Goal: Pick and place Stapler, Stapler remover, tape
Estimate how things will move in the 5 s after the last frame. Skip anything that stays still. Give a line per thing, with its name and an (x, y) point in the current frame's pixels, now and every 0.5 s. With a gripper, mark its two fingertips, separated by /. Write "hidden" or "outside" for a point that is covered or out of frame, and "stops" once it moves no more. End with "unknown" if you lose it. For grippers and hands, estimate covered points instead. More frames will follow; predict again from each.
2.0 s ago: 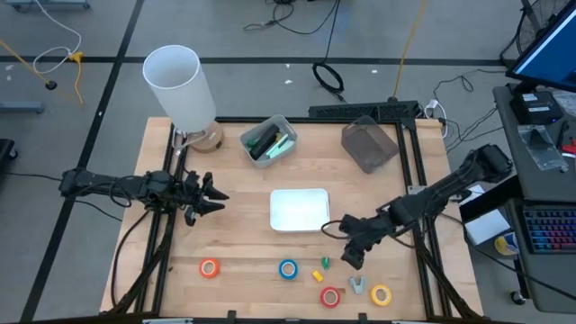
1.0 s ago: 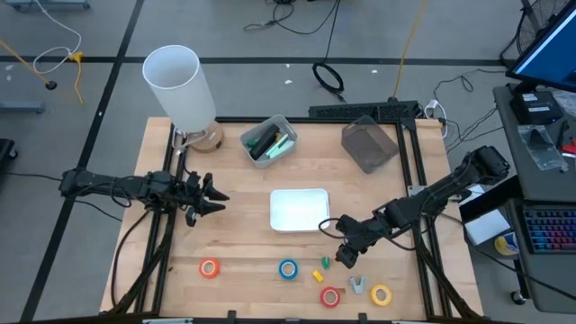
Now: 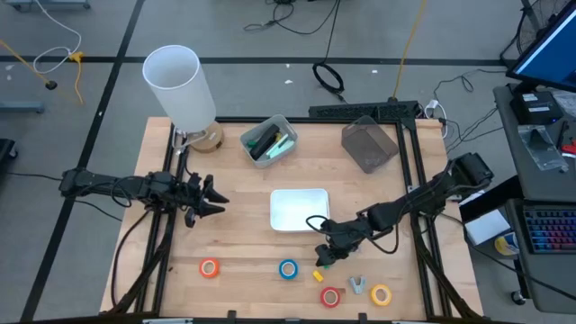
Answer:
robot's left gripper: (229, 203)/(226, 210) (229, 204)/(226, 211) (229, 204)/(226, 211) (229, 204)/(226, 211) (229, 203)/(225, 211) (225, 213)/(220, 221) (225, 213)/(220, 221) (226, 213)/(220, 221) (226, 213)/(220, 221) (225, 214)/(221, 220) (225, 210)/(220, 214)
robot's right gripper: (317, 266)/(324, 263) (312, 261)/(319, 258) (322, 257)/(331, 253) (322, 262)/(332, 257) (322, 262)/(332, 258) (321, 261)/(331, 258) (320, 264)/(330, 261) (320, 263)/(331, 261) (320, 261)/(330, 258) (323, 261)/(328, 259) (309, 255)/(312, 255)

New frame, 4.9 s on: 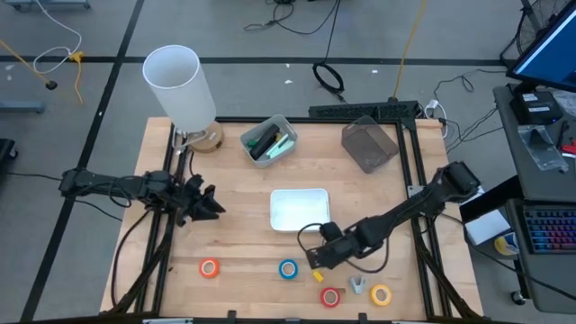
robot's left gripper: (225, 213)/(220, 218) (225, 194)/(220, 198) (228, 183)/(224, 187) (258, 169)/(257, 176) (281, 166)/(283, 172) (283, 172)/(284, 177) (282, 168)/(284, 176) (281, 165)/(284, 175) stops
robot's right gripper: (316, 259)/(319, 259) (287, 205)/(289, 204) (276, 166)/(277, 165) (277, 159)/(277, 158) (278, 161)/(278, 160) stops

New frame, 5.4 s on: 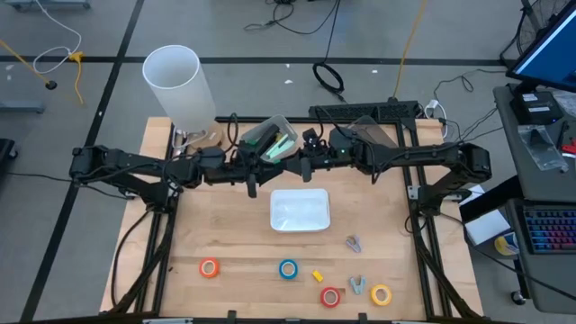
small green staple remover: (278, 166) (276, 164) (273, 161) (271, 150) (268, 139) hidden hidden hidden hidden hidden (284, 148)
robot's left gripper: (283, 166)/(284, 169) (283, 167)/(284, 169) (283, 173)/(284, 175) (281, 170)/(282, 172) (269, 142)/(271, 144) (272, 138)/(275, 139) (278, 140)/(281, 141) (278, 143)/(282, 145) (279, 143)/(289, 148) (288, 152)/(296, 162) (266, 175)/(271, 187)
robot's right gripper: (276, 165)/(276, 163) (276, 164)/(277, 160) (277, 158)/(279, 153) (285, 147)/(287, 143) (319, 133)/(323, 128) (342, 136)/(345, 132) (349, 137)/(352, 133) (350, 137)/(352, 133) (349, 138)/(352, 134) (349, 138)/(351, 134) (346, 151)/(346, 147)

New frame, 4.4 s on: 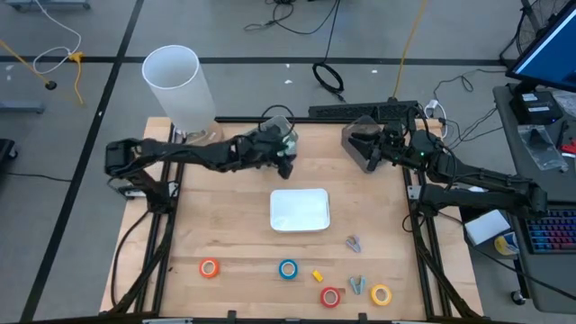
robot's left gripper: (288, 147)/(297, 155) (272, 169)/(278, 181) (237, 206)/(242, 218) (212, 223)/(218, 236) (210, 227)/(216, 239) (217, 214)/(224, 226) (227, 217)/(232, 228) (221, 207)/(222, 214) (221, 201)/(221, 209) (228, 204)/(227, 211) (228, 204)/(227, 211)
robot's right gripper: (349, 138)/(351, 134) (346, 150)/(347, 146) (346, 152)/(346, 148) (346, 152)/(346, 147) (346, 152)/(346, 148) (349, 182)/(346, 177) (341, 211)/(339, 204) (316, 231)/(316, 223) (309, 244)/(312, 237) (318, 261)/(323, 256) (327, 256)/(333, 254)

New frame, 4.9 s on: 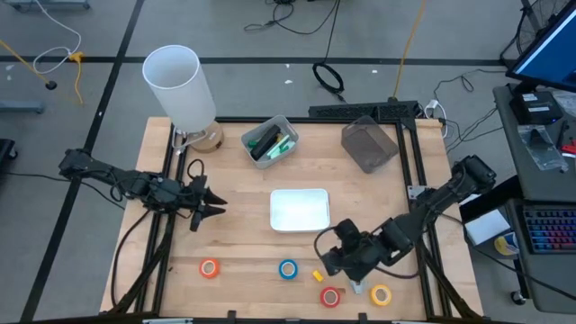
robot's right gripper: (327, 257)/(333, 254) (339, 267)/(346, 265) (315, 275)/(320, 275) (325, 273)/(331, 270) (317, 277)/(322, 273) (317, 284)/(323, 281) (318, 287)/(325, 285) (315, 278)/(322, 276) stops

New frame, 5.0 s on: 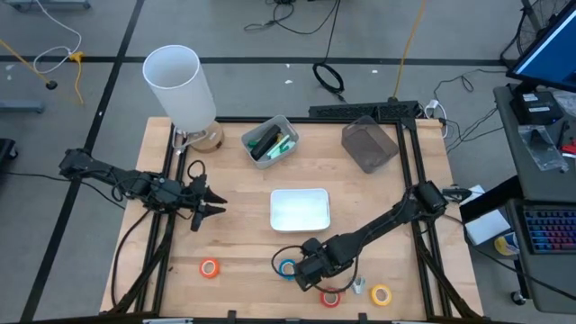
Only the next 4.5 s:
robot's left gripper: (227, 203)/(227, 210) (227, 203)/(227, 210) (227, 203)/(227, 210) (227, 203)/(227, 210) (227, 203)/(227, 210) (227, 201)/(227, 208) (228, 196)/(229, 202) (228, 194)/(229, 200) (228, 188)/(229, 193) (228, 187)/(229, 192)
robot's right gripper: (315, 276)/(321, 272) (318, 277)/(324, 272) (316, 276)/(323, 272) (318, 274)/(323, 272) (312, 266)/(315, 264) (298, 196)/(301, 195) (278, 139)/(281, 136) (273, 132)/(276, 130) stops

